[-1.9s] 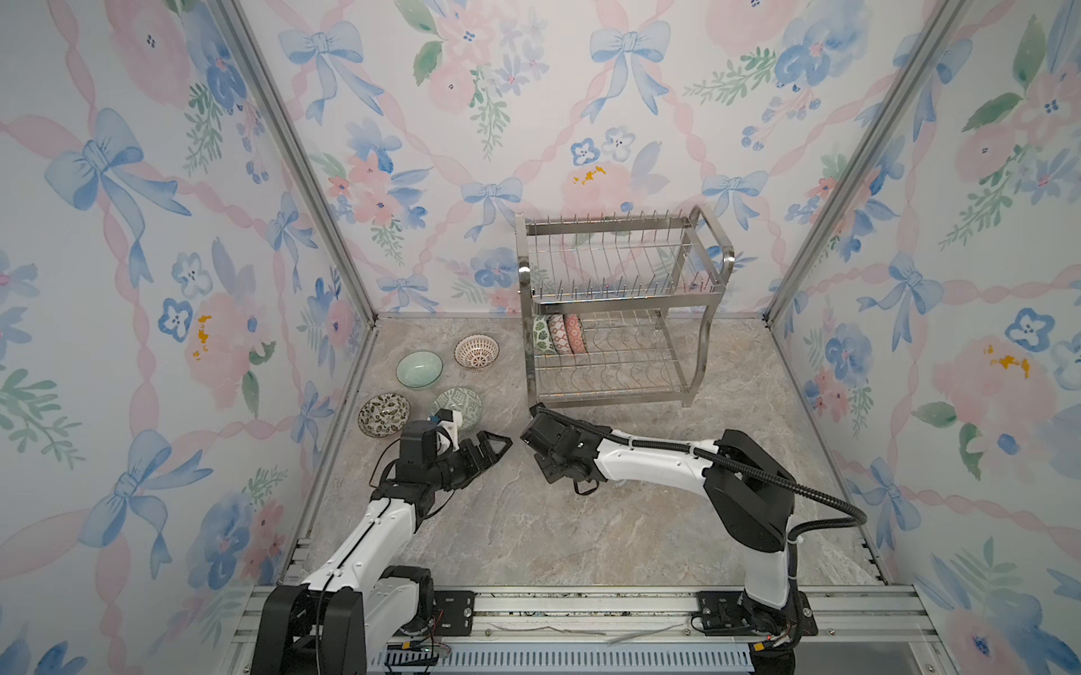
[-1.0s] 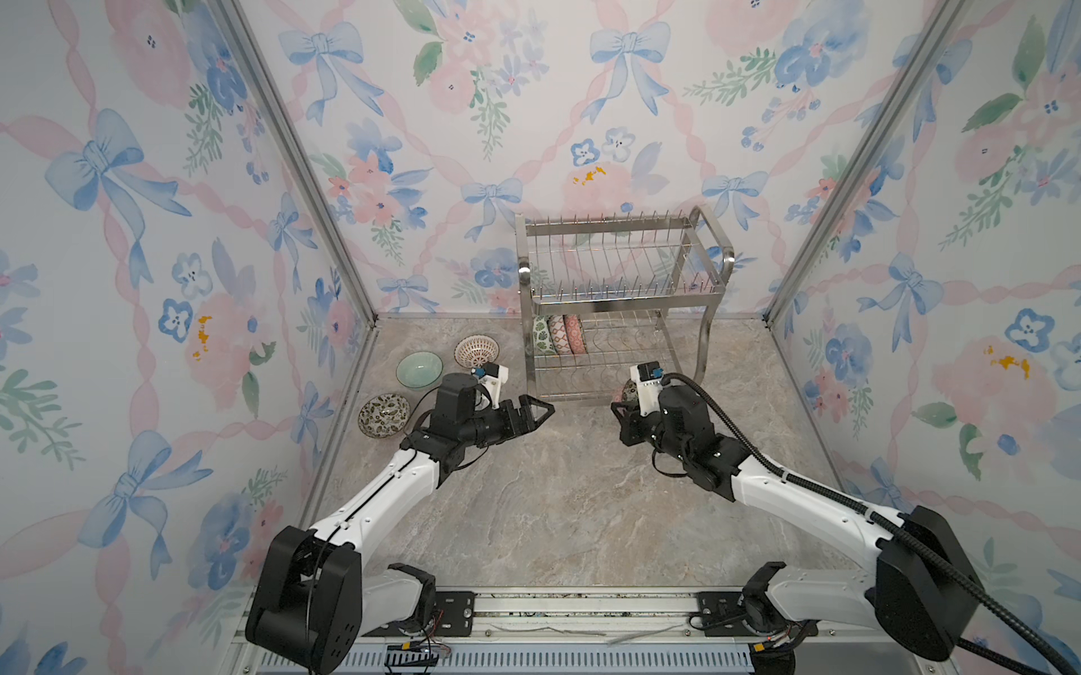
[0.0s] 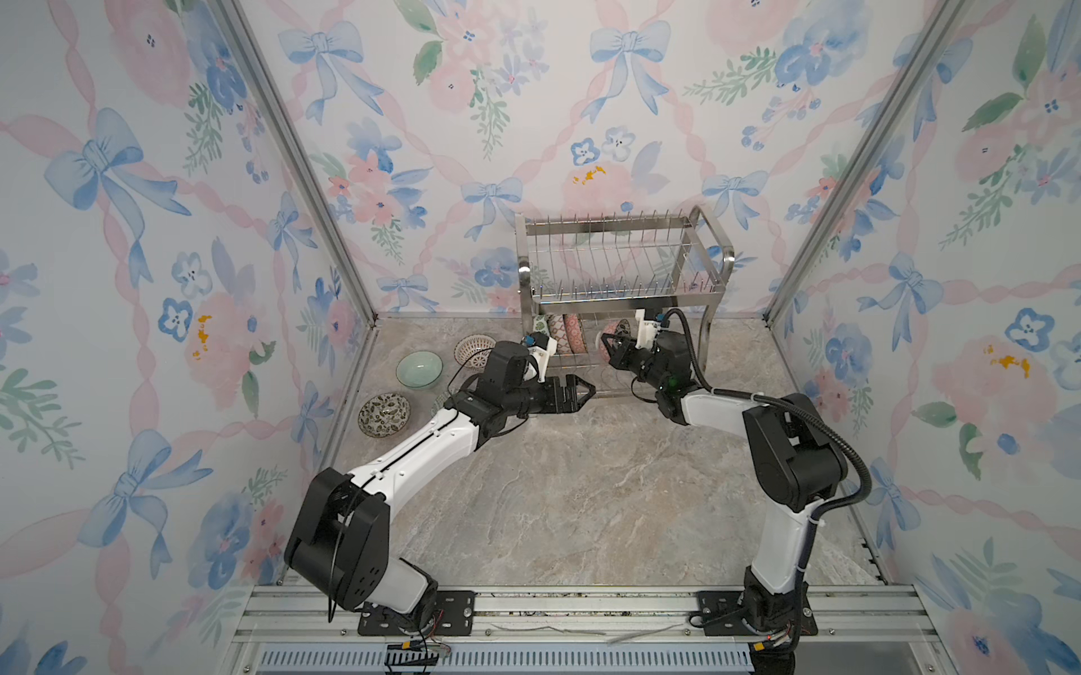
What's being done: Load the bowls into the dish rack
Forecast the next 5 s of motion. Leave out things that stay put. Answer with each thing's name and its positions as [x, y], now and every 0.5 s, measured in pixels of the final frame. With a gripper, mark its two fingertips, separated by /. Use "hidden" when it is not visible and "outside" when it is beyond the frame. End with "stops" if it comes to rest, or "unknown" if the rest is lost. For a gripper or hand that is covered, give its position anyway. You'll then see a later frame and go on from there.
pink patterned bowl: [620, 341] [600, 331] [591, 328] stops
robot's right gripper: [604, 335]/[606, 336] [591, 319]/[593, 320] [586, 318]/[588, 319] [585, 313]/[587, 314] [583, 311]/[584, 311] [584, 311]/[585, 312] [586, 313]/[587, 314] [583, 316]/[584, 317] stops

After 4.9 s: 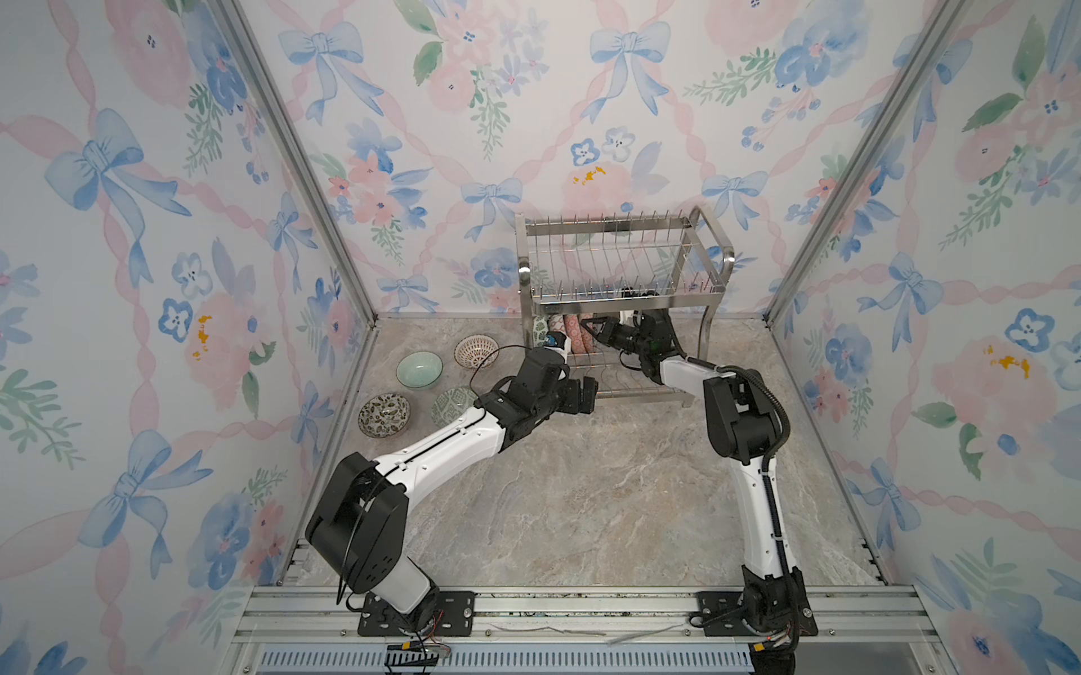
robot's left gripper: [557, 380]/[597, 386] [555, 380]/[596, 385] [555, 380]/[596, 385] [554, 378]/[595, 383] [554, 377]/[594, 382] [553, 376]/[594, 381] [553, 376]/[594, 380] [552, 374]/[593, 379] [550, 372]/[591, 376] [536, 373]/[577, 374] [468, 384]/[508, 373]
robot's right gripper: [582, 322]/[583, 322] [579, 323]/[581, 324] [578, 325]/[582, 327] [579, 326]/[583, 328] [580, 327]/[585, 330] [582, 328]/[589, 332] [587, 328]/[595, 332] [594, 327]/[603, 333] [607, 330]/[619, 336] [607, 348]/[625, 352] [592, 365]/[626, 363]

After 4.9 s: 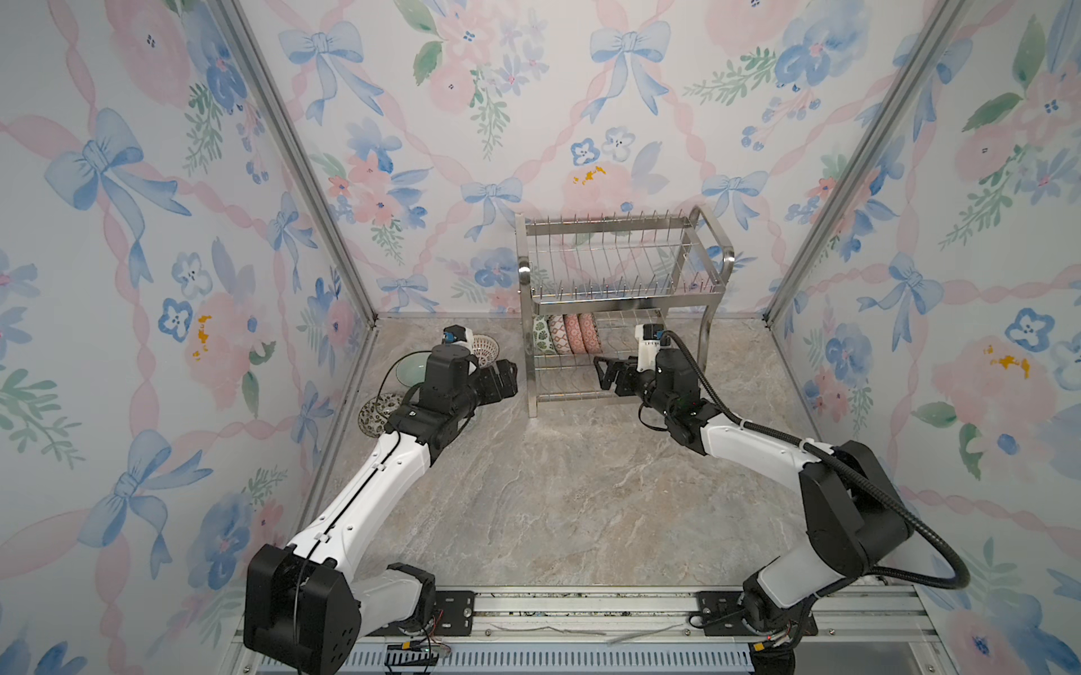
green and white patterned bowl: [458, 407] [458, 407] [458, 407] [458, 407] [459, 407] [469, 411] [511, 428] [574, 434] [593, 437] [606, 439] [605, 439]
robot's left gripper: [476, 378]/[516, 368] [430, 422]/[465, 399] [424, 440]/[452, 416] [429, 434]/[446, 419] [436, 425]/[438, 423] [448, 423]/[449, 423] [485, 439]/[486, 438] [553, 433]/[555, 433] [579, 434]/[580, 434] [579, 435]/[587, 435] [573, 420]/[592, 421]
robot's right gripper: [594, 360]/[627, 360] [558, 414]/[597, 396] [552, 423]/[589, 401] [556, 402]/[592, 381] [558, 403]/[593, 383] [566, 399]/[602, 380] [597, 398]/[635, 384] [625, 396]/[666, 387] [643, 399]/[685, 393] stops

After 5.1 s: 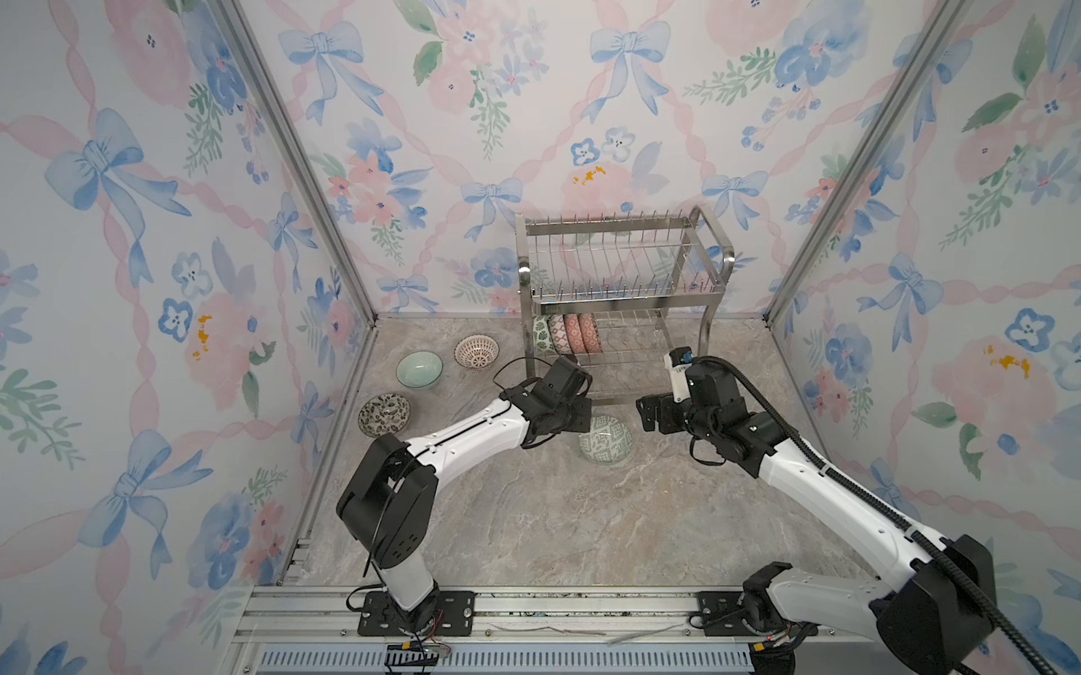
green and white patterned bowl: [605, 439] [605, 439] [605, 439] hidden hidden hidden hidden [644, 391] [643, 370] [637, 348] [626, 336]
robot's left gripper: [569, 414]/[591, 415] [517, 392]/[562, 396] [479, 409]/[524, 409] [502, 423]/[543, 428] [503, 435]/[542, 438] [506, 438]/[544, 441] [512, 440]/[550, 443] [538, 397]/[575, 406] [568, 384]/[607, 401] stops
robot's right gripper: [638, 404]/[679, 397] [608, 428]/[647, 416] [582, 460]/[620, 444] [566, 460]/[603, 444] [572, 459]/[591, 449] [577, 455]/[583, 452] [581, 446]/[584, 445] [616, 397]/[619, 397] [633, 363]/[636, 363] [617, 346]/[620, 347] [618, 327]/[620, 328]

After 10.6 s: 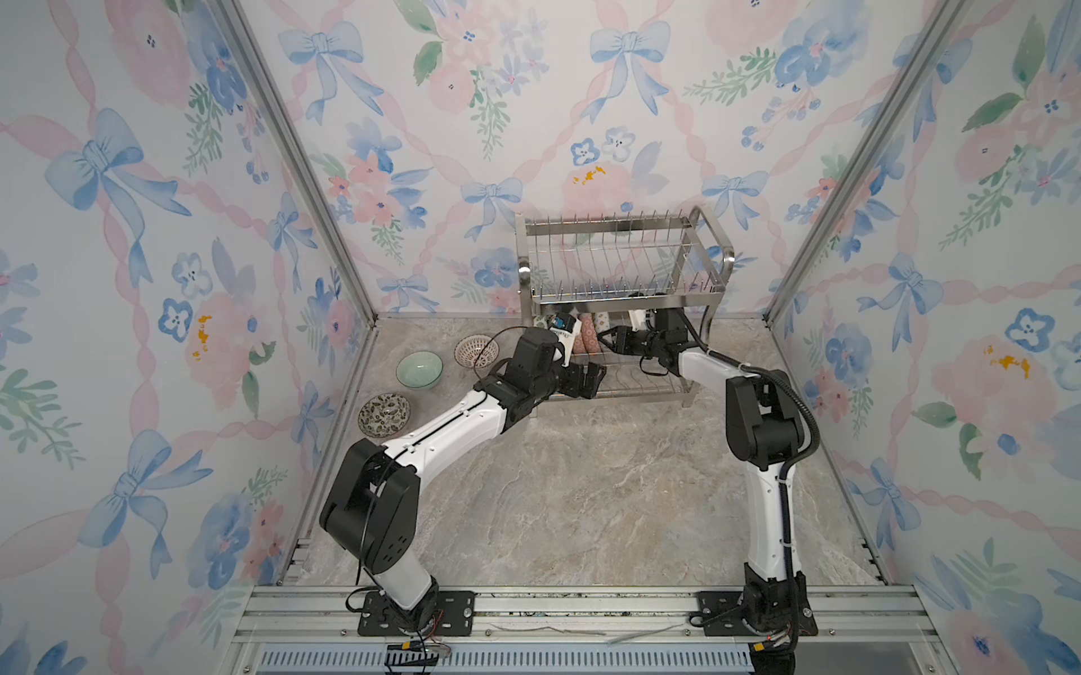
robot's left gripper: [568, 360]/[606, 371] [568, 359]/[606, 370] [568, 359]/[606, 370] [568, 359]/[606, 370] [568, 357]/[605, 368] [563, 356]/[603, 368] [493, 359]/[538, 363] [395, 399]/[435, 378] [392, 412]/[422, 399] [403, 416]/[418, 410] [408, 408]/[412, 407]
robot's right gripper: [599, 336]/[605, 337] [601, 340]/[609, 342] [608, 346]/[618, 348] [612, 353]/[622, 355] [615, 359]/[627, 360] [610, 367]/[625, 368] [609, 363]/[636, 363] [561, 405]/[592, 388] [538, 436]/[570, 413] stops

